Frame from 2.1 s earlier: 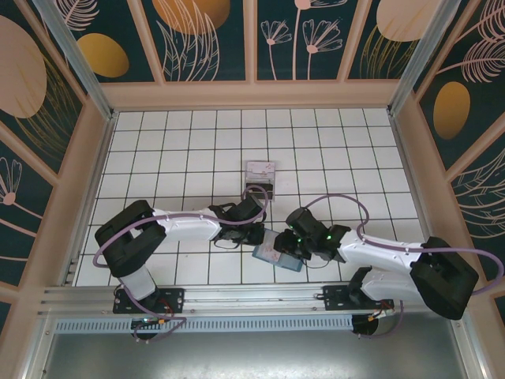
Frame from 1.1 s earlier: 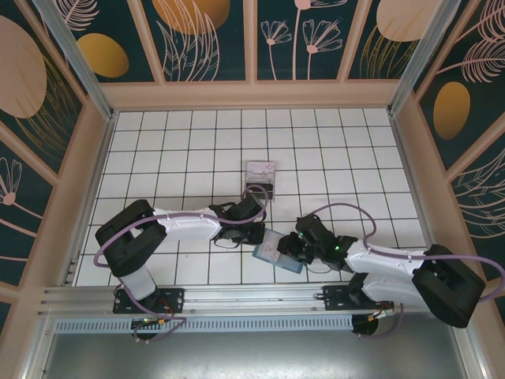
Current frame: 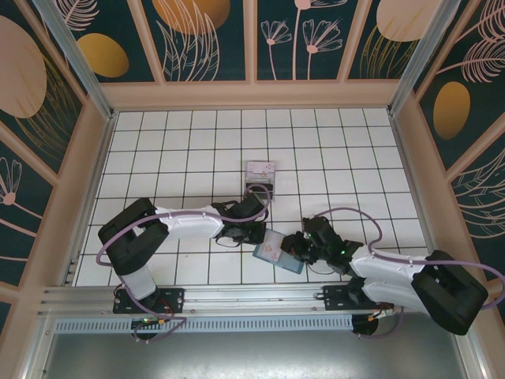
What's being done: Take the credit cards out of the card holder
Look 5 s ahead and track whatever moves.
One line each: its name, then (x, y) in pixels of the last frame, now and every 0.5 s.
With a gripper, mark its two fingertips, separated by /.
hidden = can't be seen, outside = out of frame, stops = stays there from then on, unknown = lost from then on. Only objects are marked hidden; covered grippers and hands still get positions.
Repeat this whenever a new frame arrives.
blue card holder: (281, 251) (281, 251) (282, 250) (279, 247) (272, 244) (267, 243) stops
pink patterned credit card: (271, 247) (271, 247) (274, 246) (270, 244) (263, 244) stops
robot's left gripper: (260, 238)/(261, 238) (260, 238)/(261, 238) (260, 238)/(261, 238) (259, 239)/(260, 239) (242, 246)/(243, 246) (242, 242)/(250, 242) stops
robot's right gripper: (281, 245)/(284, 247) (280, 245)/(282, 246) (284, 245)/(284, 245) (283, 245)/(284, 245) (269, 236)/(269, 236) (268, 238)/(269, 238) (268, 238)/(269, 238) (268, 238)/(269, 238) (268, 240)/(269, 240) (271, 240)/(271, 240) (270, 242)/(273, 243)

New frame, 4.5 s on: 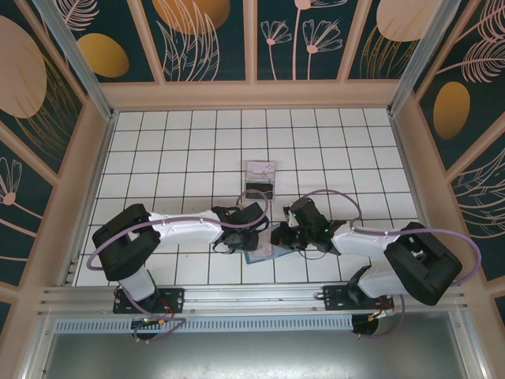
pink patterned credit card: (260, 243) (261, 243) (261, 243) (269, 237) (283, 223) (266, 198) (257, 169) stops
robot's left gripper: (244, 243)/(252, 244) (244, 243)/(252, 244) (244, 243)/(252, 244) (244, 242)/(252, 244) (239, 238)/(247, 239) (226, 236)/(234, 236) stops
robot's right gripper: (271, 240)/(271, 240) (270, 242)/(273, 243) (269, 242)/(270, 242) (277, 241)/(277, 242) (285, 225)/(285, 225) (271, 199)/(272, 198) (268, 170)/(268, 170) (265, 160)/(265, 160) (265, 167)/(265, 167) (265, 163)/(266, 158) (261, 149)/(265, 144)

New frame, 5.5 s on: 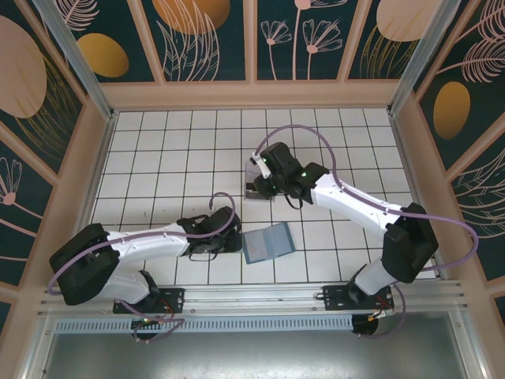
robot's left gripper: (232, 243)/(238, 243) (234, 249)/(235, 249) (236, 239)/(237, 239) (229, 244)/(233, 244) (226, 249)/(227, 249) (227, 245)/(230, 245) (233, 230)/(237, 230) (214, 242)/(219, 241) (214, 242)/(219, 241) (222, 238)/(227, 237) (240, 235)/(244, 235)
robot's right gripper: (260, 183)/(264, 180) (260, 199)/(263, 197) (253, 234)/(261, 232) (249, 244)/(261, 241) (251, 242)/(260, 239) (257, 241)/(260, 241) (254, 241)/(261, 239) (247, 248)/(260, 243) (248, 248)/(259, 244) (253, 245)/(258, 243) (261, 240)/(265, 240)

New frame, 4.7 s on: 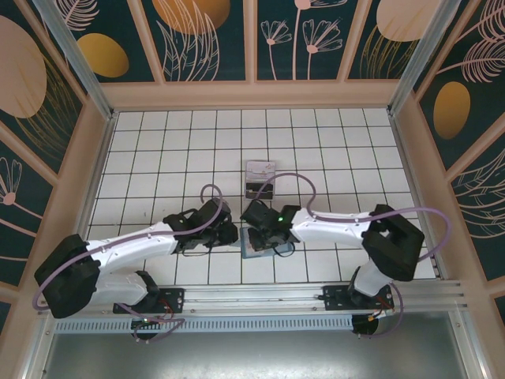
robot's left gripper: (231, 235)/(235, 235) (249, 237)/(253, 236) (260, 238)/(264, 238) (279, 241)/(282, 241) (273, 235)/(277, 235) (247, 233)/(251, 233) (249, 233)/(253, 233) (229, 238)/(233, 238) (226, 238)/(231, 237) (238, 236)/(241, 236) (254, 237)/(257, 237)
robot's right gripper: (257, 242)/(261, 241) (262, 240)/(266, 240) (268, 240)/(276, 240) (285, 226)/(295, 227) (281, 224)/(290, 226) (268, 229)/(276, 231) (267, 229)/(275, 230) (248, 240)/(259, 238) (253, 243)/(260, 241) (260, 241)/(263, 240) (268, 238)/(270, 238)

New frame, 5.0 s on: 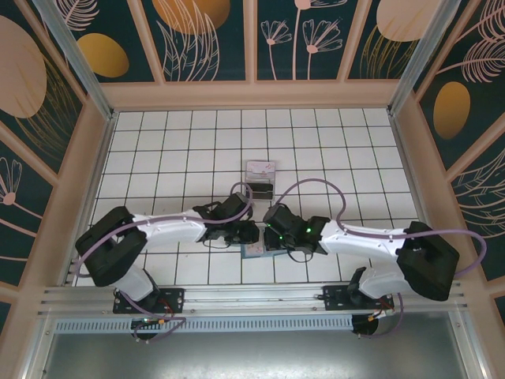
robot's left gripper: (254, 238)/(257, 238) (266, 239)/(269, 239) (270, 240)/(274, 240) (270, 239)/(274, 240) (270, 233)/(273, 234) (259, 235)/(262, 236) (254, 237)/(258, 237) (247, 238)/(250, 238) stops
robot's right gripper: (268, 238)/(270, 238) (272, 234)/(279, 234) (276, 231)/(284, 232) (279, 241)/(283, 242) (283, 245)/(285, 245) (274, 237)/(277, 237) (265, 236)/(269, 236) (263, 240)/(268, 241) stops

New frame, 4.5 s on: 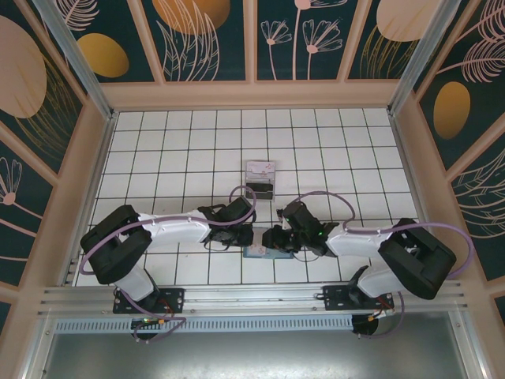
pink patterned credit card: (257, 242) (257, 242) (257, 241) (258, 239) (261, 239) (265, 239) (268, 238) (279, 235) (282, 221) (278, 203) (263, 180)
robot's left gripper: (246, 240)/(249, 240) (246, 240)/(249, 240) (246, 240)/(249, 240) (247, 239)/(250, 240) (247, 239)/(250, 240) (247, 239)/(251, 240) (247, 239)/(250, 240) (247, 239)/(250, 239) (245, 238)/(249, 239) (239, 221)/(244, 221) (222, 226)/(227, 226)
robot's right gripper: (262, 242)/(267, 244) (262, 243)/(267, 245) (262, 243)/(266, 245) (262, 234)/(265, 236) (262, 236)/(264, 237) (265, 235)/(266, 236) (273, 237)/(273, 237) (284, 232)/(284, 232) (292, 228)/(292, 228) (282, 201)/(282, 201) (272, 182)/(272, 182)

